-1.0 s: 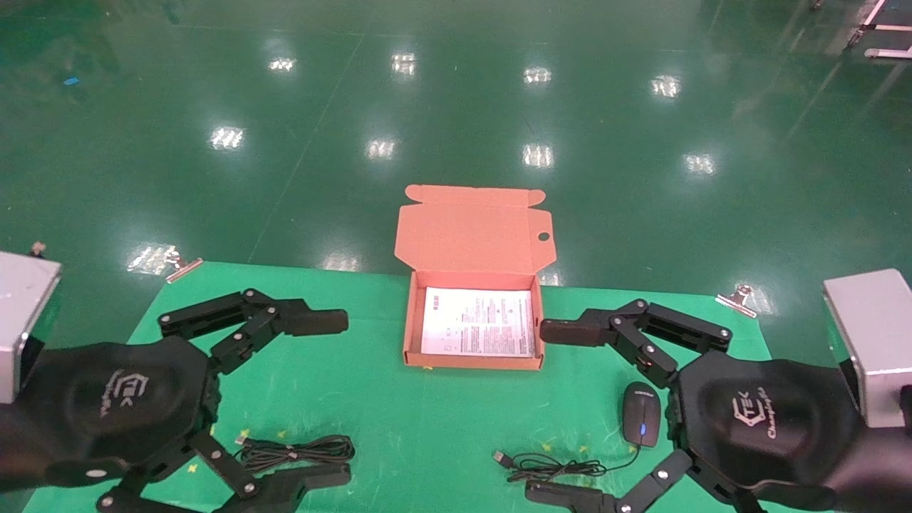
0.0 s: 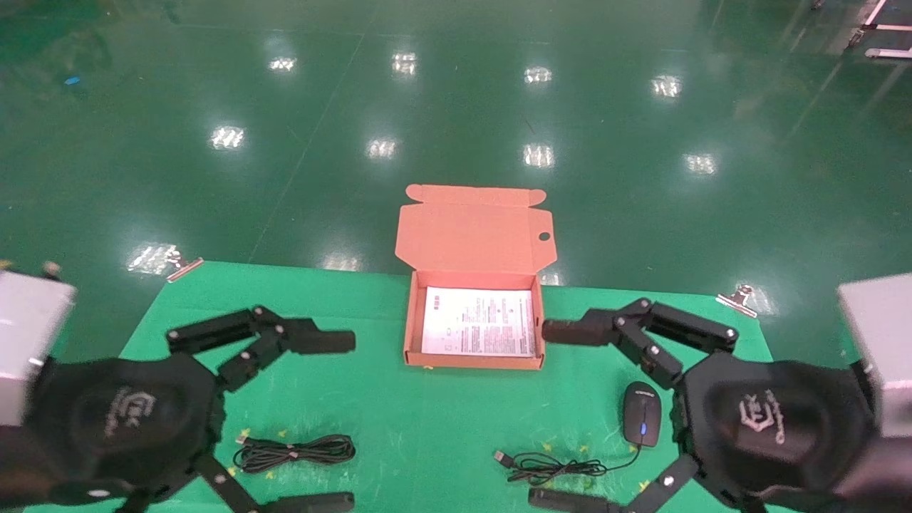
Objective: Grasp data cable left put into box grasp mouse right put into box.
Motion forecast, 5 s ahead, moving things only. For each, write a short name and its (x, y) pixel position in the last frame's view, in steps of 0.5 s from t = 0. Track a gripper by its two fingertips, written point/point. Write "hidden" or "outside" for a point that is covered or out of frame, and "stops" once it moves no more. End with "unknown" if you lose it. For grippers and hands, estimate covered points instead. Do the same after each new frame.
coiled black data cable: (295, 453) (295, 453) (295, 453) (295, 453) (295, 453) (295, 453) (295, 453) (296, 452) (298, 449) (302, 368) (313, 279)
black wired mouse: (640, 416) (640, 416) (640, 416) (640, 416) (640, 416) (640, 416) (640, 416) (640, 416) (640, 416) (607, 351) (565, 280)
left gripper: (353, 341)/(352, 502) (356, 393)/(348, 512) (311, 403)/(292, 494) (304, 410)/(288, 480) (305, 415)/(293, 479) (307, 420)/(298, 477) (307, 427)/(302, 473) (303, 435)/(301, 464) (296, 443)/(295, 453) (301, 361)/(300, 371) (313, 271)/(311, 281)
right gripper: (543, 331)/(529, 496) (537, 389)/(556, 512) (571, 413)/(616, 493) (573, 419)/(590, 486) (570, 419)/(585, 485) (567, 419)/(580, 484) (566, 422)/(577, 481) (569, 434)/(578, 472) (576, 449)/(579, 459) (588, 323)/(590, 333) (580, 201)/(582, 211)

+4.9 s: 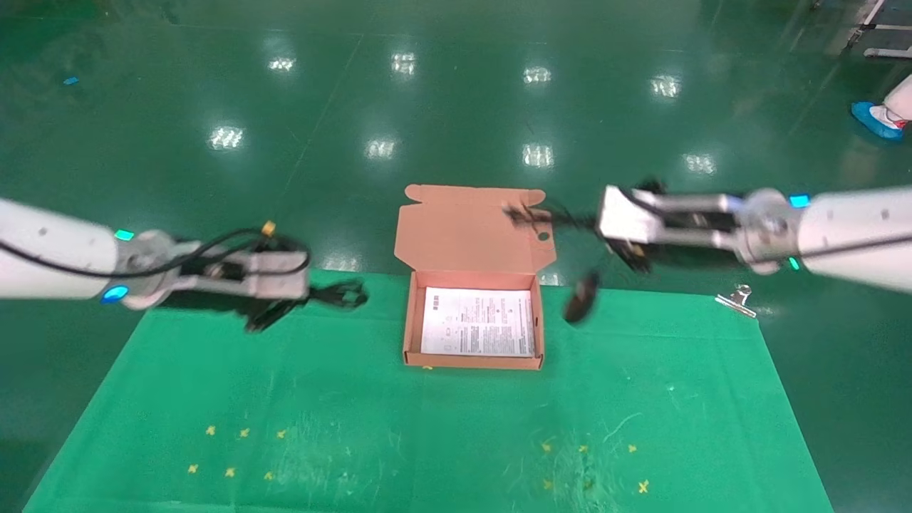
coiled black data cable: (305, 304) (346, 182) (299, 208) (251, 233) (237, 244) (245, 246) (272, 251) (376, 275) (460, 295) (464, 304) (467, 311)
black wired mouse: (580, 299) (503, 201) (492, 236) (480, 271) (472, 299) (465, 321) (460, 339) (463, 340) stops
left gripper: (305, 295)/(304, 305) (343, 175)/(342, 185) (297, 201)/(295, 211) (250, 226)/(248, 236) (235, 237)/(234, 247) (243, 238)/(242, 247) (270, 243)/(269, 253) (372, 267)/(372, 277) (454, 281)/(454, 296) (454, 256)/(450, 292) (453, 230)/(450, 285)
right gripper: (598, 222)/(600, 232) (507, 118)/(509, 128) (485, 164)/(486, 174) (462, 210)/(464, 220) (458, 246)/(460, 259) (466, 276)/(468, 294) (486, 293)/(486, 318) (556, 257)/(543, 296) (613, 226)/(588, 277) (613, 218)/(587, 272) (613, 198)/(586, 257)

